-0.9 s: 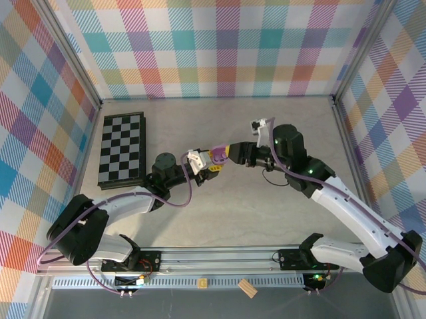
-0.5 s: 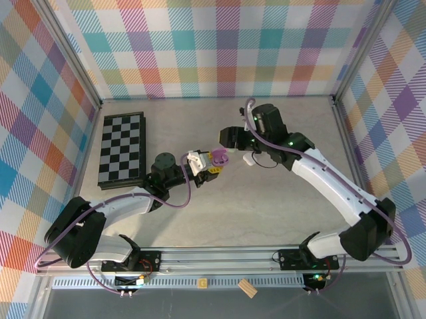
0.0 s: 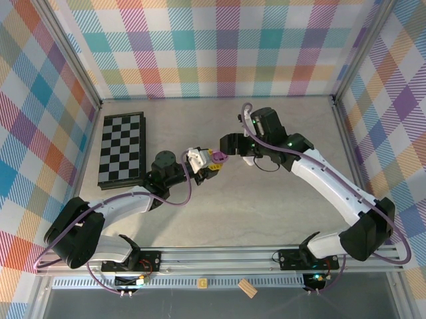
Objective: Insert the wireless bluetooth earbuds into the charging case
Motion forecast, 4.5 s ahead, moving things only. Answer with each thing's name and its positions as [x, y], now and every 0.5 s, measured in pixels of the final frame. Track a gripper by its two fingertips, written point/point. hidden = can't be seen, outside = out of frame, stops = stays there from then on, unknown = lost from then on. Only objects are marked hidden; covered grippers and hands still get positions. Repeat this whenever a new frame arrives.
purple earbud charging case: [219, 157] [220, 152] [219, 148] [218, 150] [232, 158] [236, 173] stops
robot's left gripper: [218, 155]/[222, 164] [218, 151]/[222, 159] [218, 147]/[223, 155] [215, 142]/[225, 159] [206, 162]/[219, 183] [200, 166]/[214, 186] [160, 148]/[183, 159] [137, 160]/[160, 161] [137, 154]/[160, 153] [138, 156]/[160, 155]
robot's right gripper: [221, 145]/[234, 145] [224, 142]/[236, 147] [218, 144]/[223, 150] [221, 148]/[223, 150] [233, 157]/[236, 159] [234, 170]/[239, 173] [246, 154]/[264, 158] [283, 156]/[306, 158] [284, 152]/[306, 154] [284, 151]/[306, 153]

